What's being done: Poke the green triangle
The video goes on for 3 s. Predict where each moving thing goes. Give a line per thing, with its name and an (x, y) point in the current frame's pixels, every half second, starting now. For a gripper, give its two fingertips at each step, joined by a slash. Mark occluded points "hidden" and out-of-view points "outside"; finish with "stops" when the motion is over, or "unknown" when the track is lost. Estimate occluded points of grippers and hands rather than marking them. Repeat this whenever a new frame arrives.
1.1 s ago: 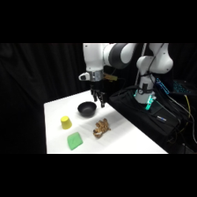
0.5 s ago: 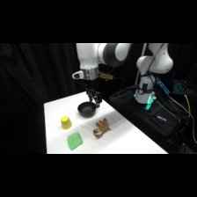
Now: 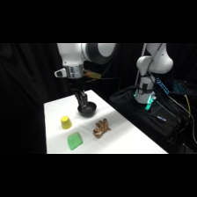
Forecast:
black robot gripper: (81, 105)/(84, 109) (71, 110)/(72, 111) (70, 121)/(71, 122) (71, 133)/(72, 133) (72, 137)/(73, 138) (71, 135)/(72, 135) (71, 133)/(71, 134)

